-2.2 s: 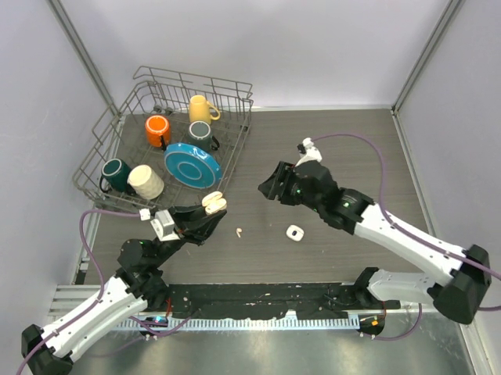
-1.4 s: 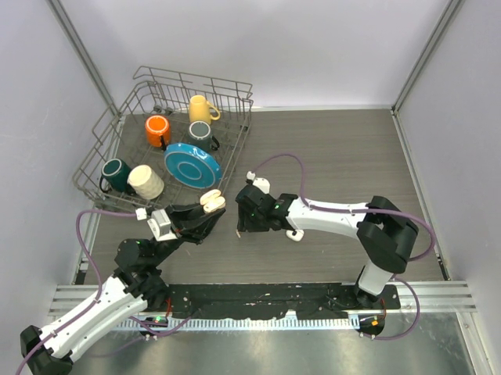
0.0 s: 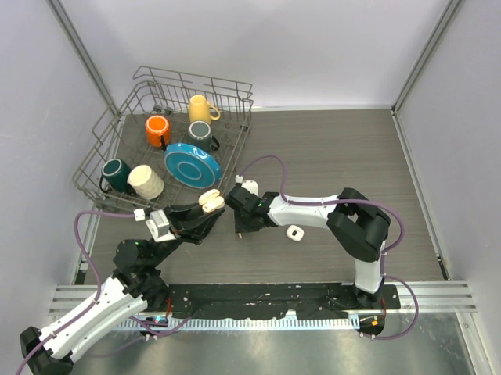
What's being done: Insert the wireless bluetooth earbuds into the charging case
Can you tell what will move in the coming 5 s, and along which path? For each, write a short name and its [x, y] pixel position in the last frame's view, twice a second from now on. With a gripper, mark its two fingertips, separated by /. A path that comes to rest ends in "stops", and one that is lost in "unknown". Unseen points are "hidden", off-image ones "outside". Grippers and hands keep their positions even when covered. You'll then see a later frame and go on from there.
beige earbud: [240, 233] [240, 233] [248, 221] [262, 201] [264, 190] [246, 191] [231, 193] [224, 195] hidden hidden hidden
robot's right gripper: [238, 230]/[245, 229] [240, 230]/[245, 229] [242, 229]/[247, 228] [258, 205]/[263, 205] [273, 177]/[277, 177] [245, 185]/[249, 183] [230, 194]/[234, 191] [223, 195]/[227, 192] [219, 195]/[223, 191] stops

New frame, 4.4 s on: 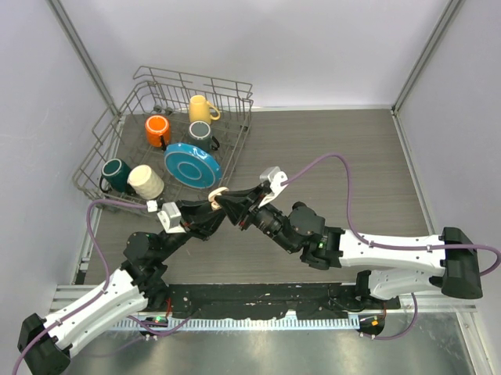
beige charging case: [219, 198] [219, 198] [218, 199] [218, 200] [219, 201] [220, 202] [221, 203] [223, 204] [234, 208] [246, 210] [250, 211]
beige earbud: hidden hidden hidden hidden hidden [217, 209] [218, 209] [220, 210] [231, 212] [242, 214] [246, 215]
robot's left gripper: [227, 198]/[231, 205] [227, 198]/[231, 205] [225, 199]/[230, 206] [225, 201]/[229, 207] [227, 202]/[231, 208] [227, 203]/[232, 210] [228, 203]/[232, 210] [228, 204]/[232, 211] [239, 210]/[242, 217] [251, 215]/[253, 222] [255, 213]/[257, 221]
robot's right gripper: [217, 196]/[221, 192] [215, 196]/[219, 192] [215, 202]/[220, 198] [216, 204]/[220, 200] [213, 207]/[222, 199] [216, 202]/[226, 193] [223, 194]/[238, 184] [291, 153]/[317, 160] [268, 157]/[290, 162] [255, 176]/[274, 178] [242, 193]/[262, 191]

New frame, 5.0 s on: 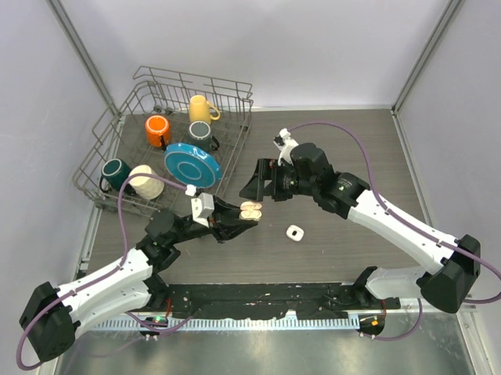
beige charging case: [250, 211] [250, 213] [265, 202] [271, 220] [277, 239] [285, 246] stops
robot's left gripper: [255, 213]/[257, 221] [255, 210]/[257, 218] [266, 203]/[270, 209] [270, 224]/[275, 227] [278, 247]/[282, 250] [285, 252]/[291, 254] [288, 253]/[293, 254] [287, 252]/[293, 253] [285, 250]/[294, 253] [279, 247]/[289, 251] [273, 245]/[284, 249]
robot's right gripper: [242, 193]/[262, 192] [246, 200]/[266, 197] [286, 183]/[310, 191] [315, 179]/[338, 193] [320, 182]/[342, 197] [320, 184]/[342, 198] stops

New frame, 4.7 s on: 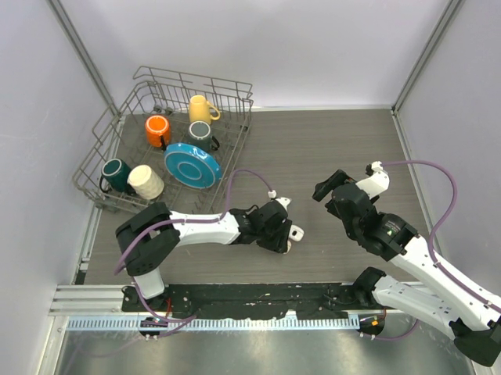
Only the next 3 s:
robot's left gripper: [276, 246]/[286, 249] [274, 246]/[284, 250] [278, 245]/[288, 250] [265, 216]/[281, 225] [228, 193]/[257, 204] [198, 183]/[227, 187] [196, 183]/[225, 183]
robot's right gripper: [318, 186]/[341, 200] [318, 186]/[341, 201] [318, 187]/[341, 201] [318, 187]/[341, 201] [313, 190]/[337, 203] [302, 190]/[326, 199] [303, 191]/[329, 197]

